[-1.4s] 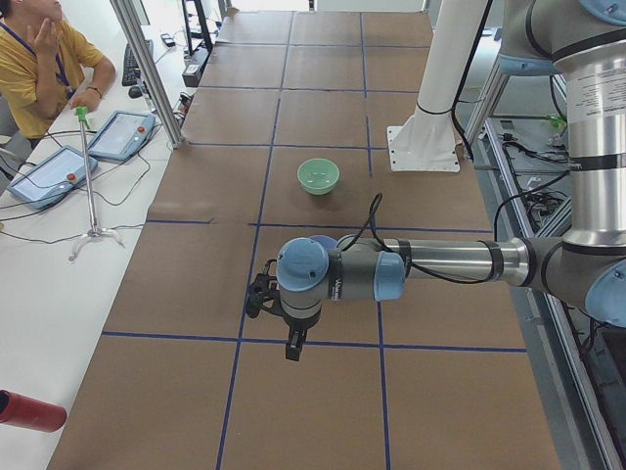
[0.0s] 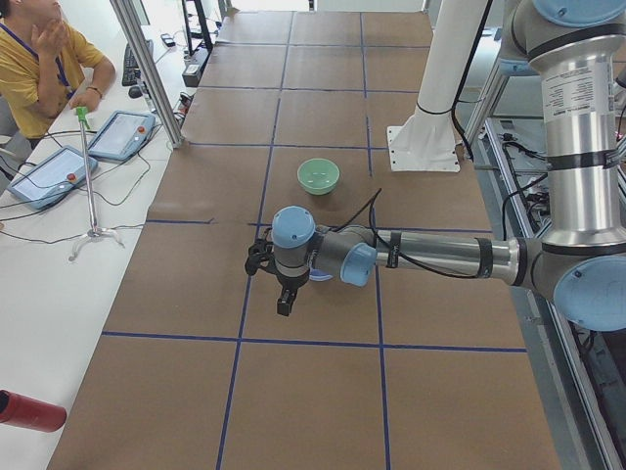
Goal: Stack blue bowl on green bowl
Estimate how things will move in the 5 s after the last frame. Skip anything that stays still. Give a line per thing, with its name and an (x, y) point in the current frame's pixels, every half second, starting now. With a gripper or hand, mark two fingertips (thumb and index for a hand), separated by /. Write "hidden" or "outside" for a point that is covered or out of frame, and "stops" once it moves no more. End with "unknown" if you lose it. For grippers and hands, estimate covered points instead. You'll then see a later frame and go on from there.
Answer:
blue bowl: (318, 258) (318, 258) (316, 253) (313, 247) (311, 241) (311, 214) (312, 187) (312, 165) (314, 168) stops
robot gripper: (283, 314)/(288, 305) (306, 293)/(309, 282) (310, 282)/(313, 273) (312, 272)/(313, 265) (313, 262)/(314, 258) (316, 232)/(317, 228) (320, 202)/(319, 198) (323, 177)/(322, 173) (325, 181)/(324, 176) (326, 186)/(329, 179) (321, 203)/(328, 193)
hand on the left: (34, 26)/(53, 20) (32, 26)/(50, 19) (35, 27)/(50, 18) (40, 27)/(51, 18) (44, 27)/(51, 18) (49, 32)/(58, 28) (55, 36)/(65, 39) (61, 41)/(72, 48) (70, 50)/(81, 46) (68, 57)/(78, 61) (59, 72)/(67, 85)

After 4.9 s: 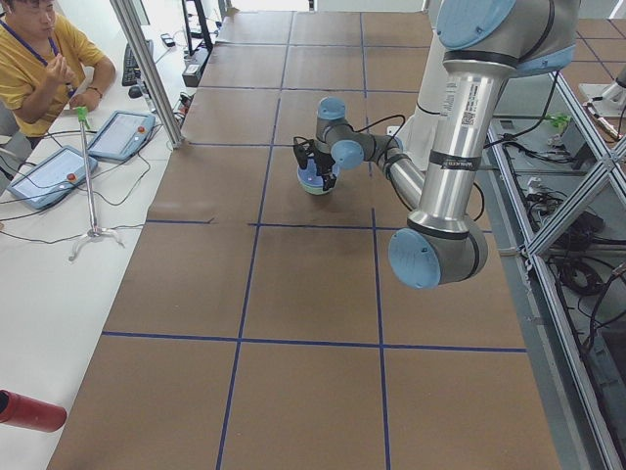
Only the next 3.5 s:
robot gripper: (326, 190)/(333, 180) (310, 235)/(317, 225) (295, 280)/(301, 269) (283, 320)/(289, 309) (289, 334)/(295, 323) (295, 348)/(302, 336) (299, 358)/(306, 346) (299, 358)/(306, 347)
hand on the left: (64, 62)/(72, 75) (49, 99)/(53, 111) (34, 136)/(33, 146) (23, 165)/(17, 174) (29, 148)/(27, 155) (36, 131)/(37, 137) (47, 117)/(51, 122) (66, 112)/(72, 116)
hand on the right: (70, 102)/(72, 109) (70, 102)/(72, 109) (70, 102)/(72, 109) (69, 102)/(71, 109) (69, 102)/(71, 109) (69, 103)/(71, 109) (66, 97)/(67, 104) (57, 78)/(53, 86)

